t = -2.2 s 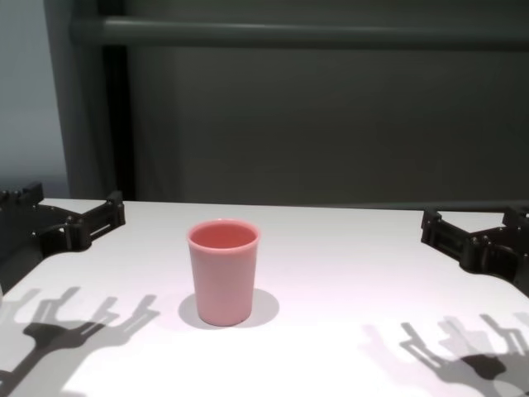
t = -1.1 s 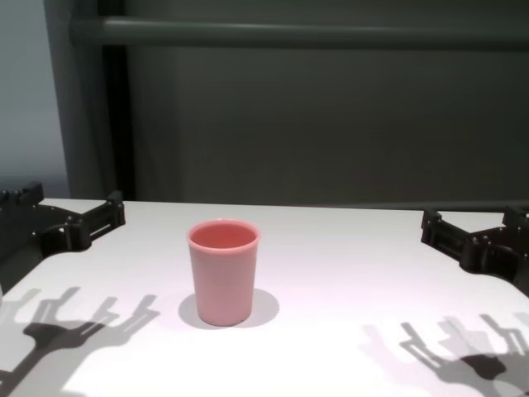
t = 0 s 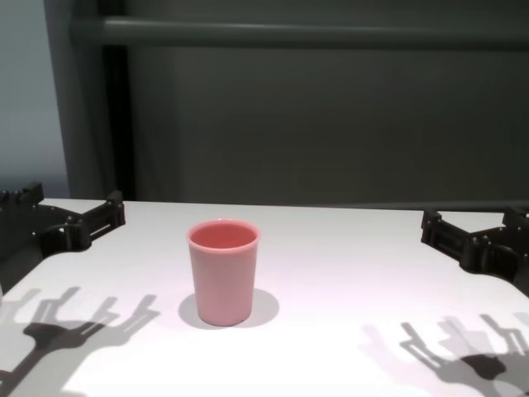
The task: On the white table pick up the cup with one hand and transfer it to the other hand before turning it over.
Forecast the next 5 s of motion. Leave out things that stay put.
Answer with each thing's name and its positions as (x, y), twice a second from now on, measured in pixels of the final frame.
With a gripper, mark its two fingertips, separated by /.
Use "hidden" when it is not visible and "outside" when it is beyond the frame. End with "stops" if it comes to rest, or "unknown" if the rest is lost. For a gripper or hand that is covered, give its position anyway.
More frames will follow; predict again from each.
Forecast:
robot's left gripper: (43, 192)/(116, 199) (43, 192)/(116, 199) (43, 192)/(116, 199) (43, 192)/(116, 199) (43, 192)/(116, 199) (44, 192)/(117, 199) (53, 175)/(124, 188) (62, 128)/(127, 158) (92, 78)/(141, 134) (137, 87)/(160, 157) (170, 141)/(167, 215)

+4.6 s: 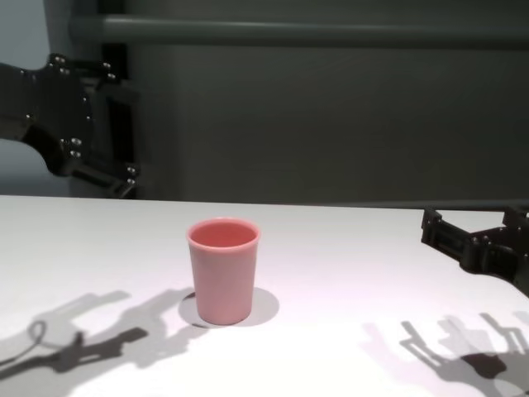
pink plastic cup: (223, 271) (223, 271) (223, 271) (223, 271) (223, 271) (223, 271) (223, 271) (221, 270) (228, 251) (229, 217) (234, 146)
robot's left gripper: (145, 98)/(162, 169) (176, 151)/(168, 225) (209, 184)/(183, 255) (226, 205)/(192, 273) (226, 232)/(188, 297) (228, 257)/(189, 318) (233, 266)/(204, 313) (229, 271)/(213, 298) (228, 270)/(223, 280) (237, 233)/(235, 238) (251, 168)/(252, 172)

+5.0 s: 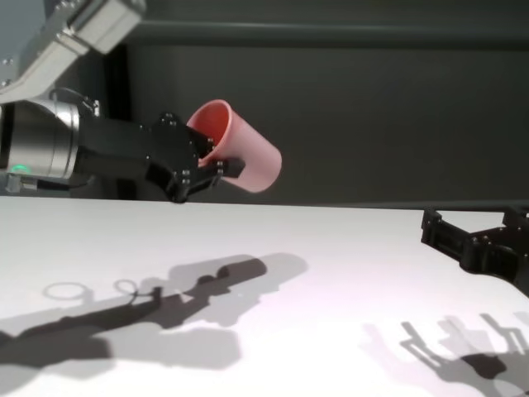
pink plastic cup: (234, 146) (268, 98) (287, 43) (301, 10) (334, 7) (362, 12) (366, 25) (365, 22) stops
robot's left gripper: (251, 168)/(252, 172) (275, 107)/(278, 110) (297, 49)/(300, 51) (315, 13)/(318, 14) (344, 4)/(347, 5) (372, 9)/(375, 10) (379, 19)/(382, 20) (377, 18)/(380, 19) stops
robot's right gripper: (431, 211)/(508, 211) (431, 211)/(508, 211) (431, 211)/(508, 211) (431, 211)/(508, 211) (431, 211)/(508, 211) (431, 211)/(508, 211) (431, 211)/(508, 211) (431, 211)/(508, 210) (416, 199)/(489, 200) (411, 165)/(474, 180) (442, 124)/(486, 163)

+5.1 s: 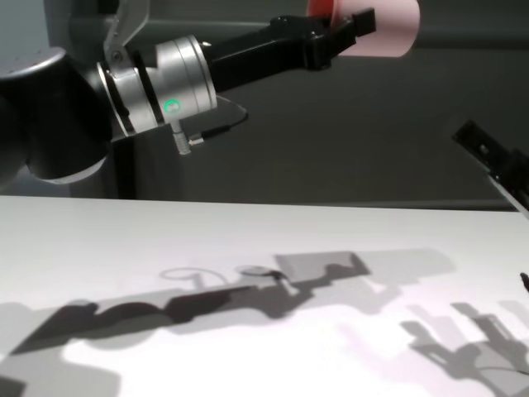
robot's right gripper: (449, 116)/(489, 159) (465, 71)/(485, 127) (446, 37)/(453, 99) (422, 34)/(423, 95) (414, 26)/(412, 85) (416, 9)/(409, 68) (418, 2)/(405, 62) (427, 1)/(410, 59) outside/(409, 51) outside/(399, 45) outside/(390, 45)

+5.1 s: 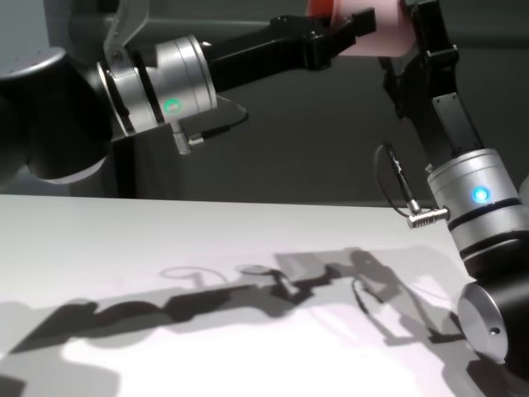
robot's left gripper: (375, 15)/(378, 16) (375, 15)/(378, 16) (375, 15)/(378, 16) (375, 15)/(378, 16) (375, 15)/(379, 16) (375, 15)/(378, 16) (375, 15)/(378, 16) (375, 15)/(379, 16) (374, 13)/(386, 17) (363, 14)/(390, 22) (331, 24)/(370, 35)
robot's right gripper: outside/(389, 45) outside/(382, 42) outside/(378, 38) outside/(378, 35) stops

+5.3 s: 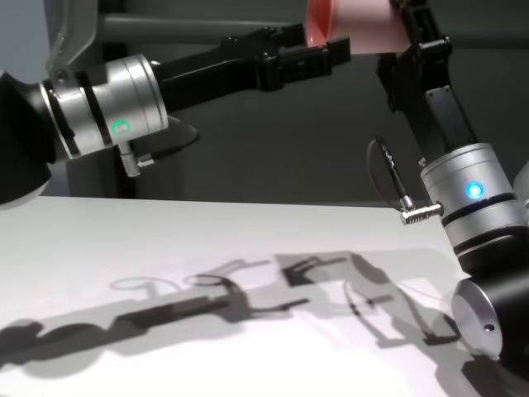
pink plastic cup: (361, 17) (361, 17) (361, 17) (361, 17) (361, 17) (361, 17) (354, 16) (327, 48) (313, 107) (315, 169) (317, 231)
robot's left gripper: (303, 34)/(346, 46) (222, 71)/(275, 77) (142, 127)/(204, 126) (127, 164)/(193, 165) (119, 189)/(185, 194) (107, 199)/(174, 204) (109, 197)/(176, 201) stops
robot's right gripper: outside/(380, 32) outside/(380, 32) outside/(380, 32) outside/(380, 32) outside/(380, 32) outside/(380, 31) outside/(377, 23) (333, 8)/(353, 36) (304, 72)/(340, 75) (299, 146)/(336, 134) (294, 204)/(330, 186)

